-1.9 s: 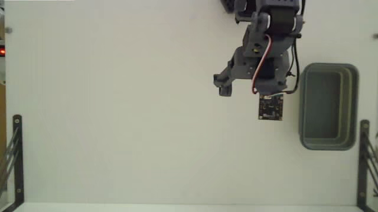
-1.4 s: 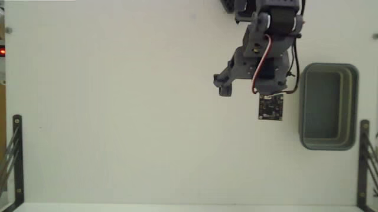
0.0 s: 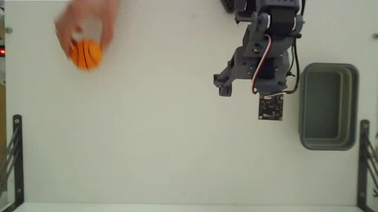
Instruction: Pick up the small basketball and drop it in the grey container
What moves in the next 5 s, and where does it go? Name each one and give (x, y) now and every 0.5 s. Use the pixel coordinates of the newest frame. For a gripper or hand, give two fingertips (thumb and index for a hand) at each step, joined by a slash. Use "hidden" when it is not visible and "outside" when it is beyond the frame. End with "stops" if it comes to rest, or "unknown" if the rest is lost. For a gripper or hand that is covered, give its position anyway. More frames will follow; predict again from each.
small orange basketball: (86, 54) (89, 61) (92, 68) (95, 75) stops
human hand: (103, 48)/(70, 56) (107, 53)/(72, 61) (110, 58)/(75, 65) (113, 64)/(78, 70) outside outside outside outside outside outside outside

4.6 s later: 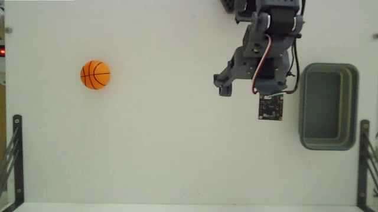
gripper: (255, 85)/(255, 37) (255, 85)/(255, 37) (255, 85)/(255, 37) (255, 85)/(255, 37) (255, 85)/(255, 37) (255, 85)/(255, 37) (255, 85)/(255, 37) (255, 85)/(255, 37) (248, 85)/(252, 37) (231, 81)/(244, 37) (208, 72)/(233, 33)

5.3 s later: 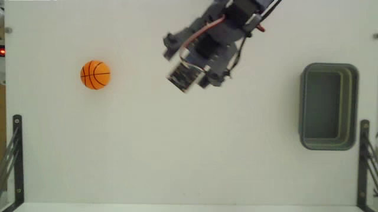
gripper: (194, 63)/(227, 30) (179, 48)/(219, 23) (171, 37)/(215, 18) (168, 30)/(213, 16) (168, 30)/(213, 16) (168, 30)/(213, 16) (168, 30)/(213, 16) (158, 37)/(204, 21) (143, 46)/(189, 30) (128, 55)/(174, 39) (115, 63)/(161, 46)

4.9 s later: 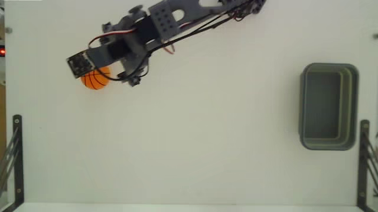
gripper: (118, 61)/(164, 44) (114, 64)/(161, 47) (106, 72)/(152, 54) (97, 77)/(143, 60) stops

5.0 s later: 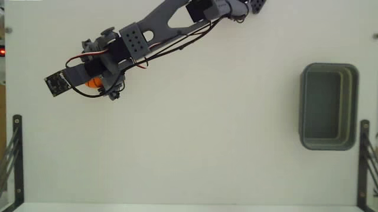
gripper: (96, 78)/(141, 61) (96, 78)/(140, 61) (96, 78)/(139, 62) (96, 79)/(137, 63) (96, 79)/(135, 64) (96, 79)/(133, 64) (96, 79)/(131, 65) (96, 79)/(129, 66) stops

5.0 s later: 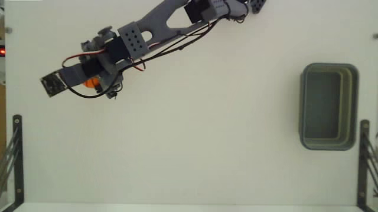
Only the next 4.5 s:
small orange basketball: (93, 74) (90, 74) (92, 77) (111, 100) (156, 136) (221, 152) (283, 147) (319, 133) (338, 122) (338, 122)
gripper: (94, 79)/(127, 66) (92, 79)/(127, 66) (93, 79)/(127, 66) (112, 104)/(142, 85) (161, 140)/(182, 111) (232, 158)/(237, 121) (296, 146)/(286, 110) (336, 123)/(315, 90) (346, 116)/(322, 84) (346, 116)/(322, 84)

